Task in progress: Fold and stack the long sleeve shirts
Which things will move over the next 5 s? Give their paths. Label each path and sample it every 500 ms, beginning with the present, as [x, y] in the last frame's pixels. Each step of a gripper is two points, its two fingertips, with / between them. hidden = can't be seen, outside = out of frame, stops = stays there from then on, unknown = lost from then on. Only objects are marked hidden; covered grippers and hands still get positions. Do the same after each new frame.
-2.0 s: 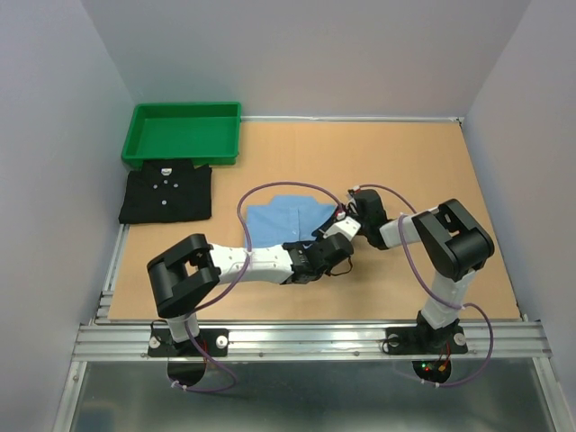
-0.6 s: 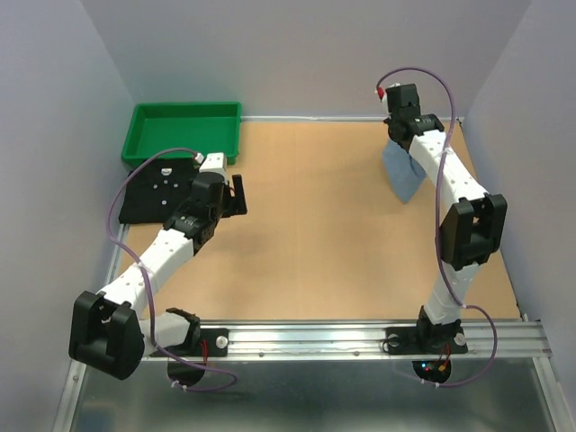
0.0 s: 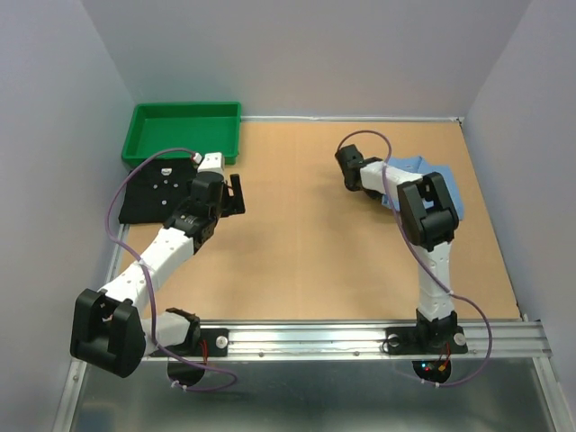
light blue collared shirt: [421, 187] [391, 193] [382, 195] [378, 197] [327, 205] [304, 215] [299, 217] [298, 217] [294, 217] stops
robot's left gripper: [213, 201]/[240, 199] [213, 202]/[239, 200] [213, 202]/[240, 200] [214, 202]/[241, 200] [214, 202]/[241, 200] [228, 198]/[249, 194] [261, 210]/[264, 209] [254, 202]/[258, 199] [231, 199]/[254, 187] [255, 257]/[273, 241] [268, 257]/[281, 237]
robot's right gripper: [396, 188]/[396, 188] [353, 206]/[359, 200] [320, 196]/[336, 189] [350, 213]/[362, 211] [296, 226]/[307, 224] [287, 199]/[300, 199] [334, 206]/[338, 207] [329, 232]/[333, 233] [320, 224]/[340, 224] [336, 236]/[350, 243] [329, 237]/[338, 246]

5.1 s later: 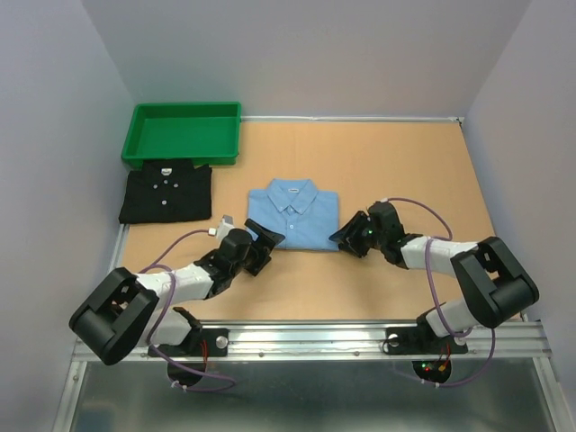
light blue collared shirt: [292, 217] [290, 215] [287, 212] [287, 214] [287, 215] [277, 220] [267, 224] [239, 204] [208, 183] [171, 171] [163, 159]
robot's left gripper: [270, 256]/[283, 236] [279, 255]/[289, 233] [285, 247]/[290, 225] [288, 238]/[288, 215] [286, 231]/[286, 230] [278, 230]/[279, 228] [265, 229]/[266, 227] [238, 204]/[239, 203] [194, 155]/[195, 153] [164, 160]/[165, 158] [164, 154]/[165, 152]
robot's right gripper: [329, 238]/[335, 245] [328, 240]/[328, 240] [324, 234]/[324, 234] [323, 234]/[323, 234] [322, 236]/[322, 236] [323, 226]/[338, 240] [330, 222]/[347, 233] [331, 223]/[348, 233] [332, 225]/[350, 235] stops

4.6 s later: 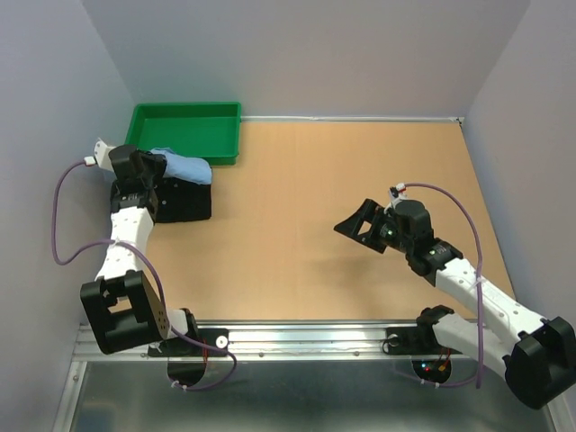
light blue collared shirt: [164, 168] [163, 155] [168, 163] [170, 180] [167, 188] [167, 193] [166, 196] stops
robot's left gripper: [161, 158]/[162, 156] [163, 146]/[163, 144] [167, 163]/[168, 161] [170, 192]/[171, 190] [167, 203]/[168, 201] [148, 215]/[154, 197] [129, 215]/[133, 196] [142, 227]/[148, 212] [106, 202]/[122, 175] [81, 193]/[110, 164] [86, 259]/[116, 231]
robot's right gripper: [334, 227]/[352, 237] [336, 226]/[354, 236] [336, 226]/[355, 237] [336, 226]/[355, 237] [336, 227]/[355, 237] [336, 228]/[355, 237] [336, 225]/[356, 231] [337, 227]/[357, 231] [357, 200]/[384, 203] [422, 179]/[458, 186] [440, 198]/[478, 206]

